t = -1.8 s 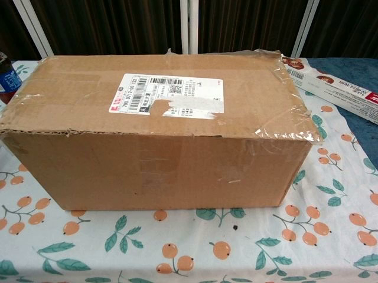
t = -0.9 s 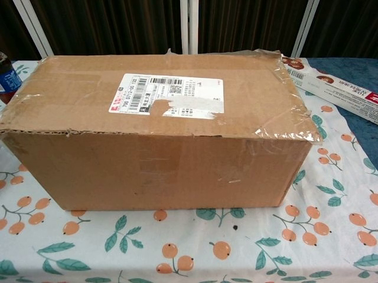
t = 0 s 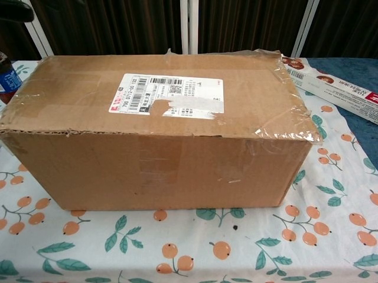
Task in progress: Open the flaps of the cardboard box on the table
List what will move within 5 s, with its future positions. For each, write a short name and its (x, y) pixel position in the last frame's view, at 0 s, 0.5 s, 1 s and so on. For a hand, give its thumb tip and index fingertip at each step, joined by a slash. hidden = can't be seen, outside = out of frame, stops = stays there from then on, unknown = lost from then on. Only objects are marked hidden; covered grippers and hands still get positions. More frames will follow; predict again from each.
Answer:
brown cardboard box: (164, 129) (164, 129) (163, 118) (162, 107) (167, 106) (158, 140) (156, 146) (156, 146) (156, 146) (156, 146) (154, 139)
left robot hand: (32, 15)/(68, 0) (76, 45)/(108, 8) outside outside outside outside (22, 45)/(64, 0) (86, 74)/(119, 4) (140, 102)/(168, 17) (156, 117)/(188, 28) (150, 109)/(182, 18)

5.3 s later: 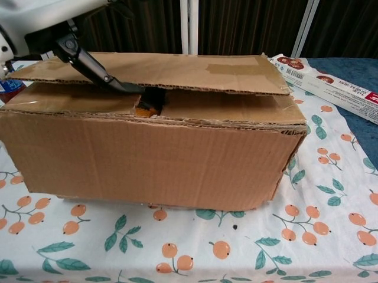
brown cardboard box: (151, 129) (150, 119) (151, 121) (151, 131) (151, 131) (151, 131) (151, 131) (151, 131) (151, 131) (151, 131) (155, 130)
left robot hand: (144, 90)/(165, 0) (112, 40)/(136, 0) outside outside outside outside outside outside outside outside outside
right robot hand: outside outside outside outside outside outside (249, 10)/(214, 43) (209, 36)/(177, 83) (191, 56)/(154, 99) (185, 64)/(157, 103) (186, 52)/(169, 91)

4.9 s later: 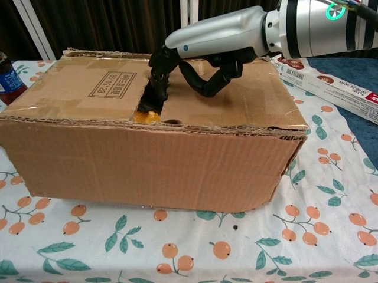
brown cardboard box: (151, 131) (168, 128) (171, 129) (171, 129) (171, 129) (171, 129) (171, 129) (171, 129) (163, 126) stops
right robot hand: (182, 64)/(164, 100) (203, 5)/(191, 52) outside outside outside outside (214, 55)/(174, 0) (176, 96)/(117, 22) (146, 68)/(89, 0) (65, 21)/(25, 0) (13, 4)/(0, 0)

